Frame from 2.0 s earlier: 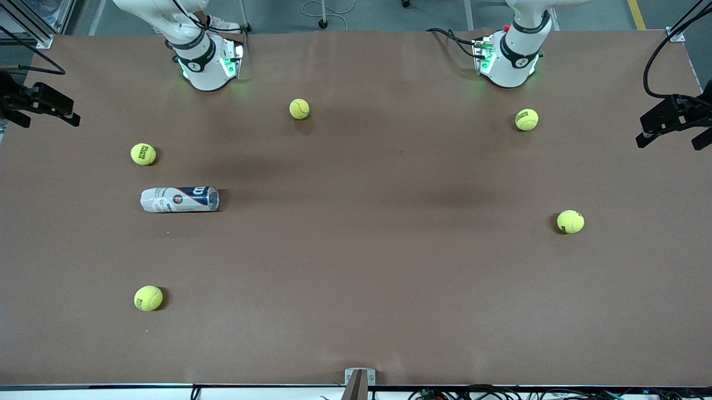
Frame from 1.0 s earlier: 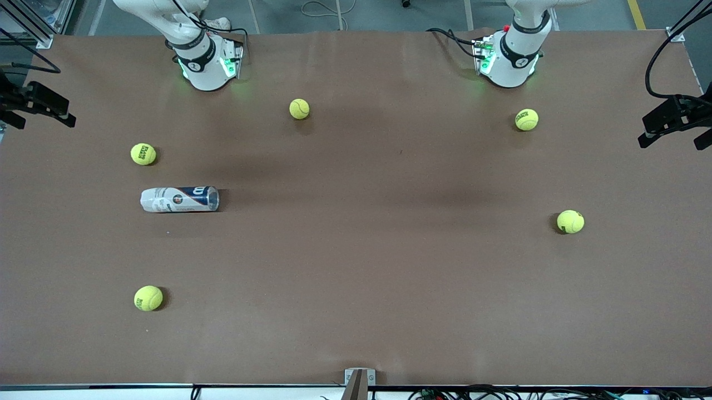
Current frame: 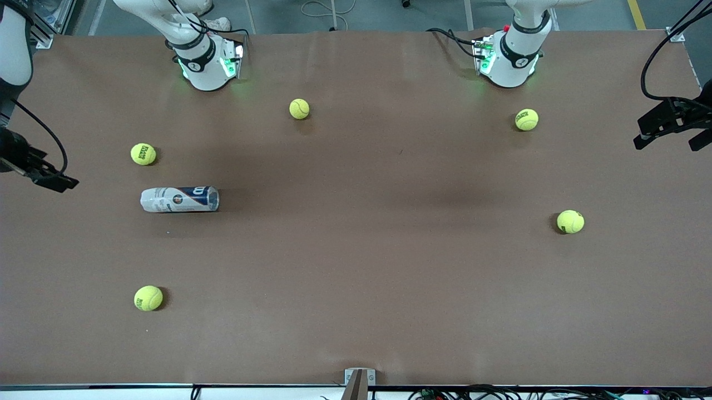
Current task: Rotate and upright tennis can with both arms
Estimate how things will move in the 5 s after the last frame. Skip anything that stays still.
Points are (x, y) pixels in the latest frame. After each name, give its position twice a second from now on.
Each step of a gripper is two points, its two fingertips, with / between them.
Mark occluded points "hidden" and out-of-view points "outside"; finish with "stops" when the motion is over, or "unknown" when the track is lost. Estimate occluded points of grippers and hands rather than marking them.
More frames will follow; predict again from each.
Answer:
white and blue tennis ball can: (180, 199) (180, 199) (180, 199) (180, 199) (180, 199) (180, 199) (180, 198) (181, 196) (187, 194) (218, 195) (269, 193)
robot's right gripper: (44, 158)/(74, 183) (100, 161)/(109, 195) (137, 174)/(138, 205) (158, 178)/(157, 207) (172, 186)/(171, 214) (175, 186)/(175, 214) (178, 185)/(178, 212) (181, 186)/(182, 208) (178, 183)/(181, 204) (214, 186)/(215, 209) (267, 180)/(269, 203)

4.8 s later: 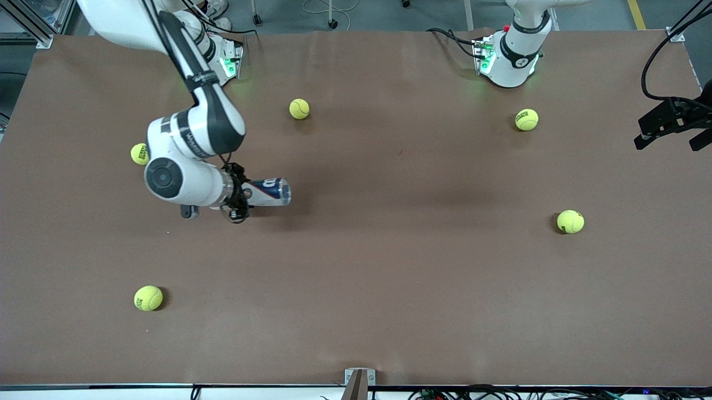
white and blue tennis ball can: (251, 193) (299, 193) (347, 193) (374, 198) (384, 205) (385, 208) stops
robot's left gripper: (638, 146)/(690, 147) (638, 146)/(690, 147) (638, 146)/(690, 147) (638, 146)/(690, 147) (638, 146)/(690, 147) (638, 146)/(690, 147) (636, 146)/(687, 147) (597, 163)/(640, 167) (515, 184)/(551, 187) (477, 203)/(503, 202) (441, 212)/(458, 210)
robot's right gripper: (249, 182)/(251, 206) (305, 179)/(309, 202) (352, 180)/(356, 202) (376, 189)/(379, 211) (382, 196)/(384, 217) (382, 199)/(384, 221) (383, 197)/(385, 224) (383, 198)/(384, 225) (387, 197)/(389, 224) (376, 191)/(379, 222) (300, 198)/(317, 230)

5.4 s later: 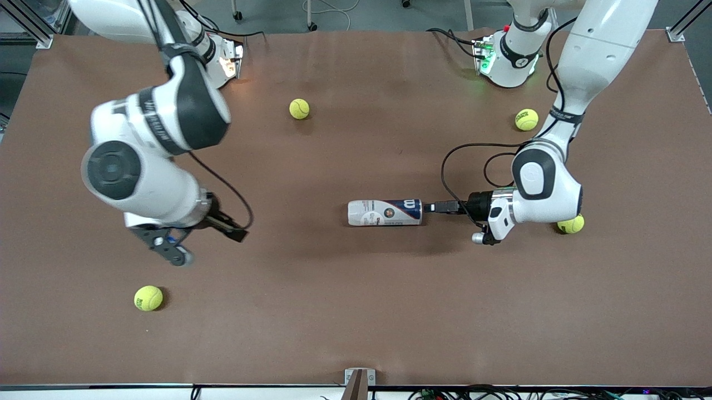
white and blue tennis ball can: (385, 212) (385, 212) (385, 212) (385, 217) (392, 224) (401, 217) (398, 200) (378, 182) (368, 174) stops
robot's left gripper: (425, 209)/(439, 210) (413, 212)/(425, 213) (408, 213)/(415, 214) (409, 217)/(411, 217) (415, 228)/(416, 228) (425, 223)/(427, 223) (400, 201)/(402, 200) (364, 175)/(366, 174) (355, 173)/(357, 173) (348, 176)/(365, 173) (337, 171)/(372, 164)
robot's right gripper: (214, 209)/(244, 232) (125, 209)/(163, 218) (65, 200)/(108, 198) (42, 200)/(87, 199) (40, 193)/(84, 195) (38, 184)/(82, 184) (36, 176)/(81, 175) (29, 164)/(74, 162) (23, 146)/(70, 144) (20, 130)/(68, 129) (22, 131)/(69, 128)

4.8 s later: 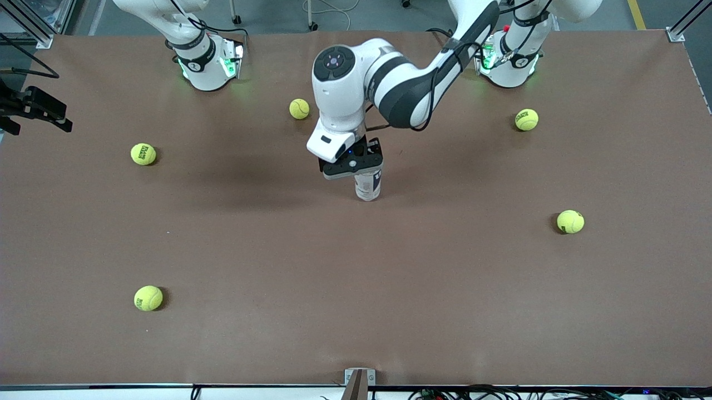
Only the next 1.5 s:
robot's left gripper: (336, 174)/(368, 168) (378, 189)/(417, 177) (494, 197)/(537, 186) (568, 194)/(615, 189)

